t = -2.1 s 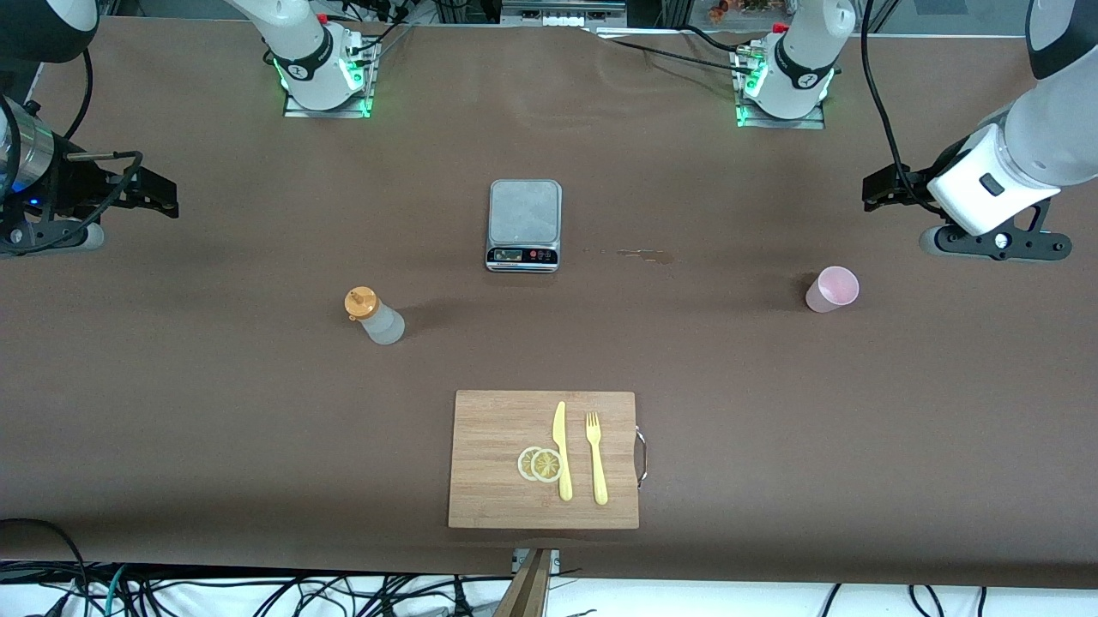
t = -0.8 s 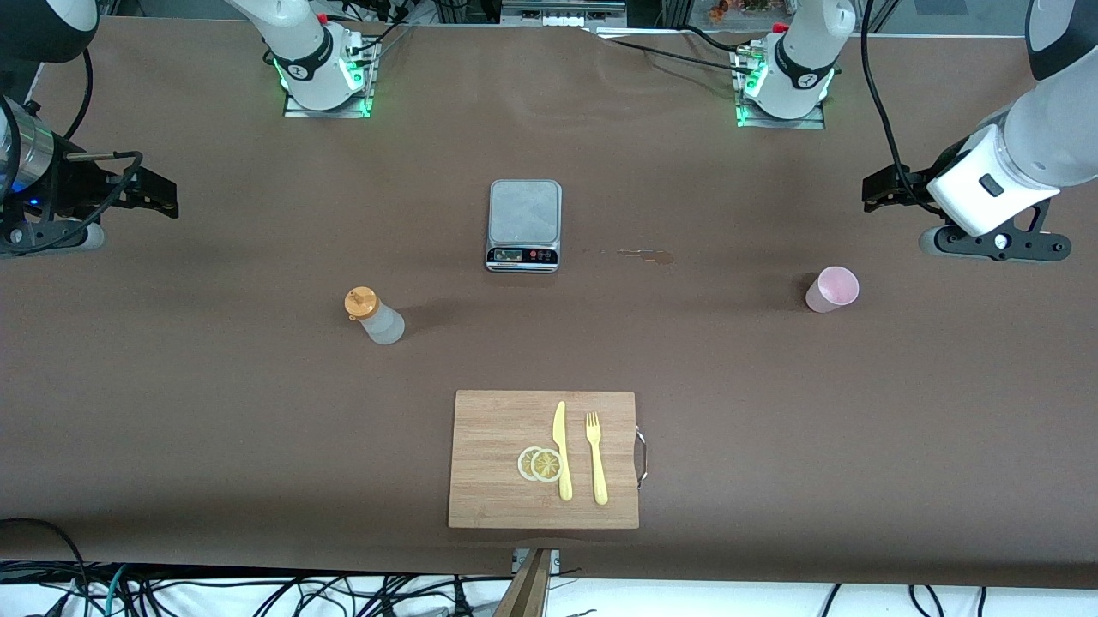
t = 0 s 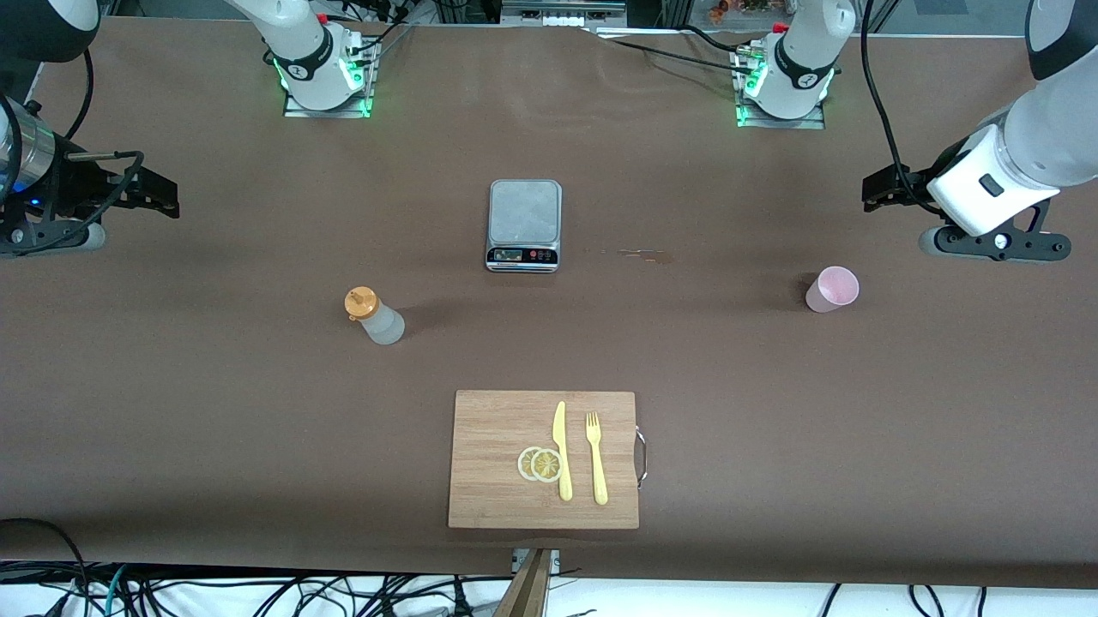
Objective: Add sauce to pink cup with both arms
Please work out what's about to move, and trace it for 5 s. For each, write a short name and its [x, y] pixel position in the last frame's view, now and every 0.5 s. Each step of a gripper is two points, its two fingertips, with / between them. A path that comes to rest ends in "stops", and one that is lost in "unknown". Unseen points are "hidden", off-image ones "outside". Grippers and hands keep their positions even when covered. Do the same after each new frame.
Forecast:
robot's left gripper: [870, 203]/[939, 209] [870, 203]/[939, 209] [870, 206]/[938, 212] [873, 214]/[940, 219] [856, 252]/[918, 256] [829, 271]/[883, 277] [845, 272]/[895, 280] [845, 283]/[892, 292] [837, 290]/[882, 299] stops

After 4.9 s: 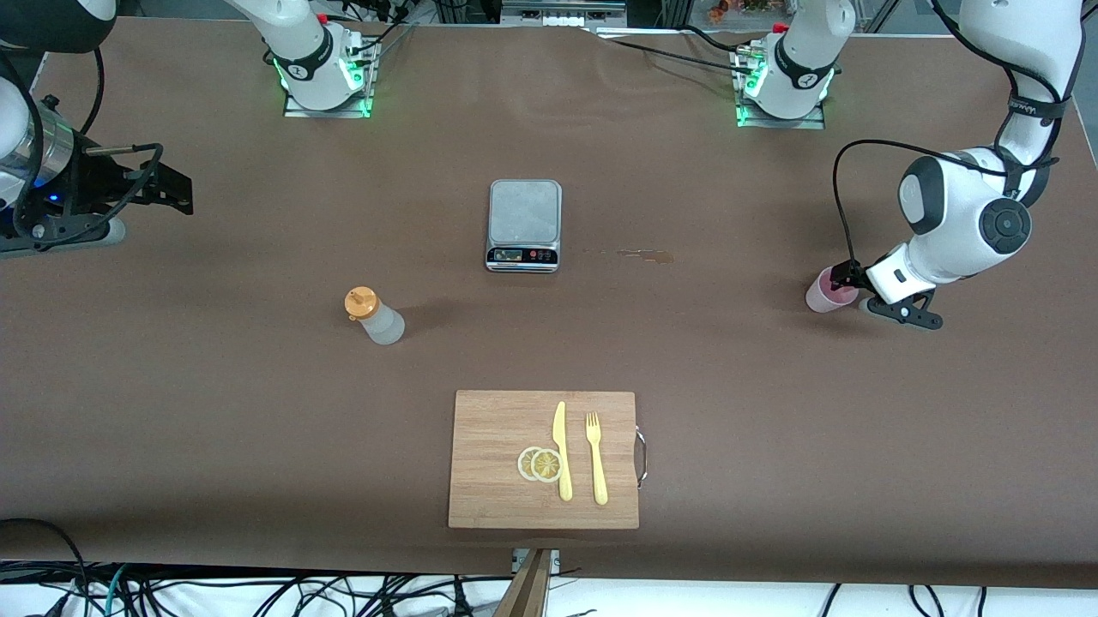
pink cup: [832, 290] [832, 290] [832, 290] [832, 297] [703, 277] [588, 231] hidden hidden hidden hidden [530, 211]
robot's left gripper: [834, 286]/[878, 298] [830, 283]/[870, 293] [840, 288]/[853, 291] [850, 298]/[852, 298] [717, 283]/[719, 284] [603, 243]/[605, 243] [544, 211]/[546, 211] [533, 211]/[549, 214] [514, 203]/[564, 210] [631, 239]/[687, 241] [827, 229]/[889, 236]
robot's right gripper: [114, 216]/[186, 208] [111, 216]/[183, 208] [107, 216]/[179, 210] [107, 216]/[179, 210] [106, 217]/[178, 210] [105, 218]/[177, 211] [106, 219]/[178, 212] [98, 221]/[170, 215] [88, 222]/[160, 218] [115, 240]/[179, 212] [169, 293]/[205, 245]

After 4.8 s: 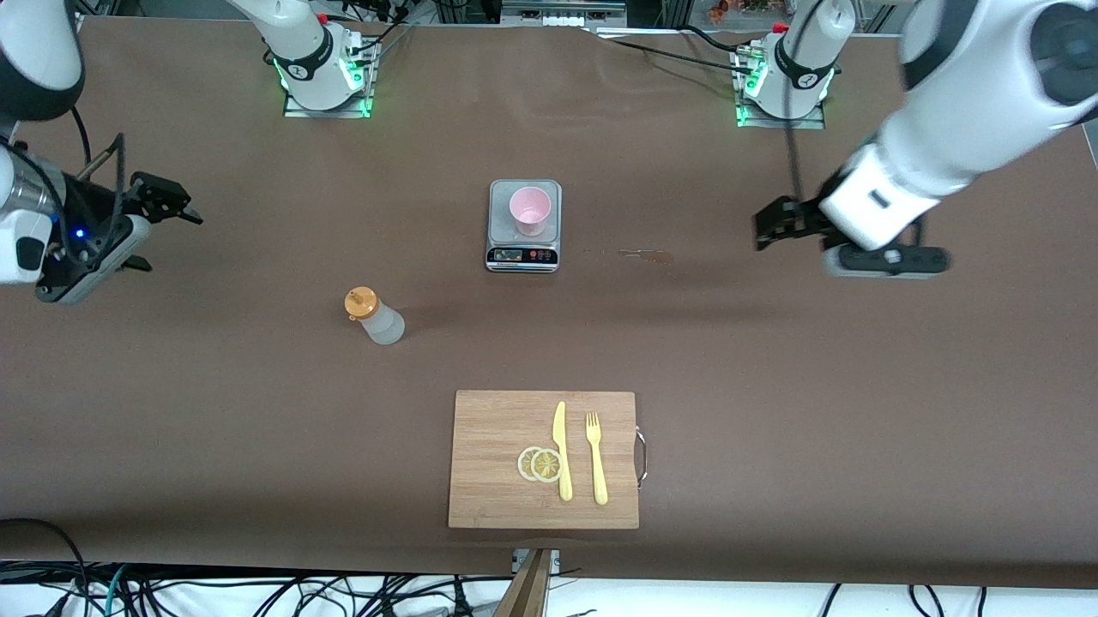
sauce bottle with orange cap: [376, 315] [376, 315] [376, 315] [376, 315] [376, 315] [378, 316] [382, 317] [384, 310] [413, 275] [441, 235] [443, 210]
robot's left gripper: [763, 242]/[824, 245] [900, 212]/[967, 220] [910, 203]/[977, 213] [903, 206]/[969, 216] [907, 211]/[975, 221] stops
robot's right gripper: [148, 263]/[196, 220] [227, 325]/[245, 274] [301, 326]/[300, 277] [346, 317]/[338, 272] [355, 327]/[351, 282] [392, 334]/[389, 288] [410, 325]/[408, 294] [405, 324]/[404, 309] [436, 288]/[437, 275] [450, 253]/[451, 241] [449, 223]/[451, 212]

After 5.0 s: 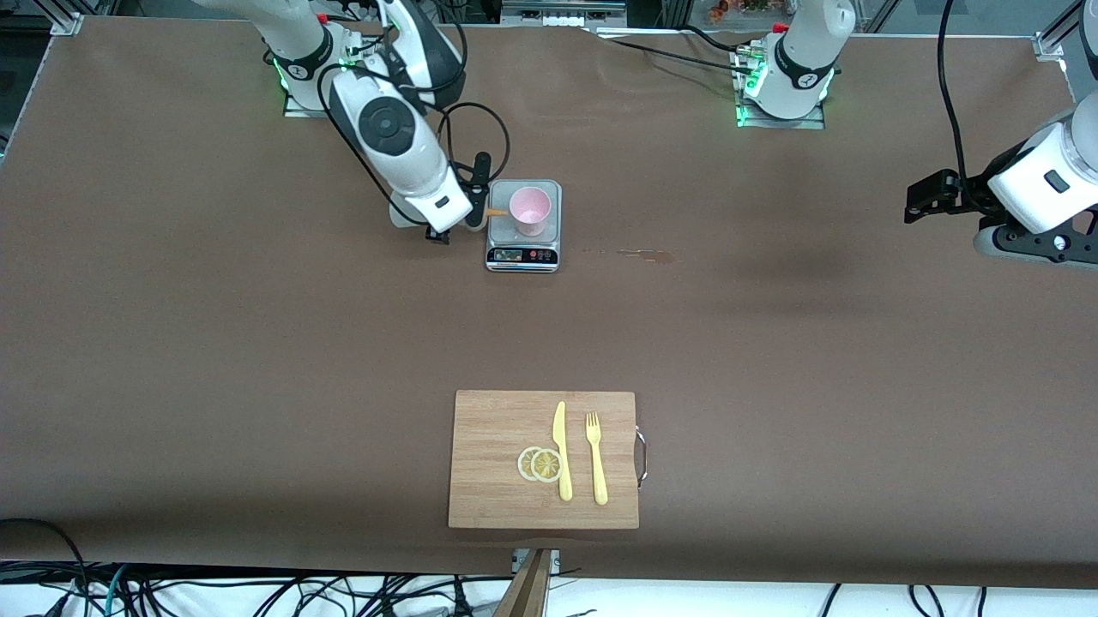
sauce bottle with orange cap: [443, 211] [447, 192] [452, 174] [455, 158] [449, 162] [428, 179] [396, 223] [322, 258] [298, 268] [305, 263] [305, 261]
robot's right gripper: [449, 225]/[451, 213] [447, 201]/[450, 190] [442, 184]/[445, 172] [448, 178]/[450, 166] [442, 179]/[445, 167] [427, 197]/[431, 184] [396, 236]/[397, 223] [342, 267]/[339, 254] [322, 266]/[317, 255] [333, 257]/[329, 247] [337, 269]/[323, 234]

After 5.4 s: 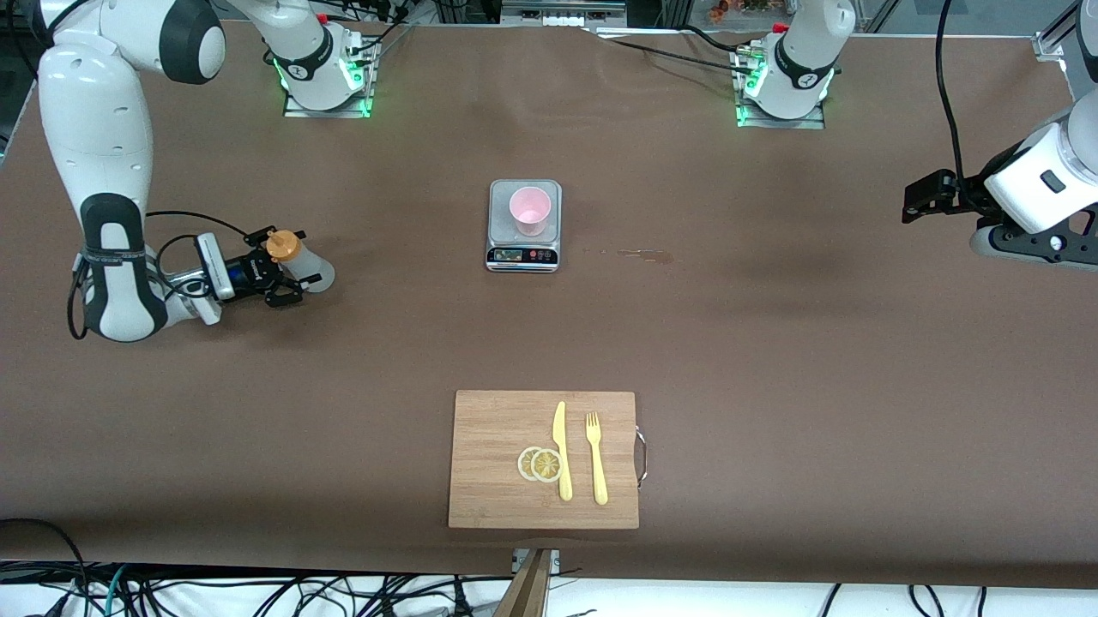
robot's right gripper: [319, 273]/[304, 234] [280, 281]/[262, 242] [199, 281]/[180, 235] [149, 250]/[155, 191] [149, 211]/[190, 161] [159, 188]/[220, 158] [125, 187]/[191, 163] [75, 189]/[151, 186] [92, 194]/[160, 191] [107, 186]/[175, 182] [110, 186]/[177, 181]

